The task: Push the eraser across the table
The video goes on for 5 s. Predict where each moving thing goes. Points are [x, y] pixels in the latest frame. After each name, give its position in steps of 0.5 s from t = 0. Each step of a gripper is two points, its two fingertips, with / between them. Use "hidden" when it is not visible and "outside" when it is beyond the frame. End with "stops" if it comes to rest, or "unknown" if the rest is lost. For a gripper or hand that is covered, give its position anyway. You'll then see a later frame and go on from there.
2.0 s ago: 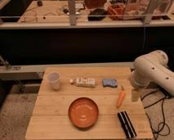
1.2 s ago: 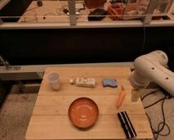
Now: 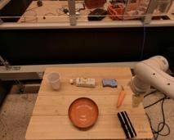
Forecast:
robot's right gripper: [135, 106]/[129, 85] [135, 110]/[129, 90] [134, 113]/[128, 93] [134, 116]/[127, 95] [134, 118]/[127, 98] [133, 120]/[128, 102] [131, 117]/[129, 109] [129, 116]/[129, 115] [128, 119]/[128, 117] [127, 121]/[127, 120] [127, 124]/[127, 122]

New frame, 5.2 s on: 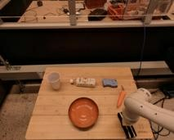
black and white striped eraser: [127, 124] [127, 124] [127, 124] [126, 124] [126, 124] [126, 123] [125, 123] [125, 122] [126, 121] stops
robot's right gripper: [125, 124]/[125, 123] [125, 125]/[125, 124] [124, 125]/[124, 123] [124, 125]/[124, 123] [124, 124]/[123, 123] [122, 123]/[122, 122] [122, 122]/[121, 121] [122, 121]/[122, 120] [122, 120]/[122, 119] stops

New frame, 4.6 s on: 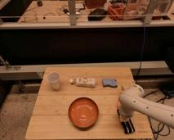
black and white striped eraser: [126, 120] [126, 120] [126, 119] [125, 118] [125, 118] [125, 117] [125, 117] [125, 117] [124, 117] stops
robot's right gripper: [123, 120]/[122, 118] [123, 119]/[122, 118] [123, 119]/[122, 117] [122, 118]/[122, 117] [122, 118]/[122, 116] [121, 116]/[120, 115] [121, 116]/[120, 115] [121, 116]/[120, 115] [121, 117]/[120, 115] [118, 115]/[117, 114] [116, 113]/[116, 112]

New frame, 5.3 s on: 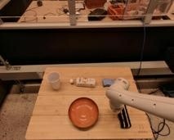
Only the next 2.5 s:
robot's right gripper: [115, 113]/[115, 111] [114, 111]/[114, 110] [114, 111]/[114, 110] [114, 110]/[113, 109] stops

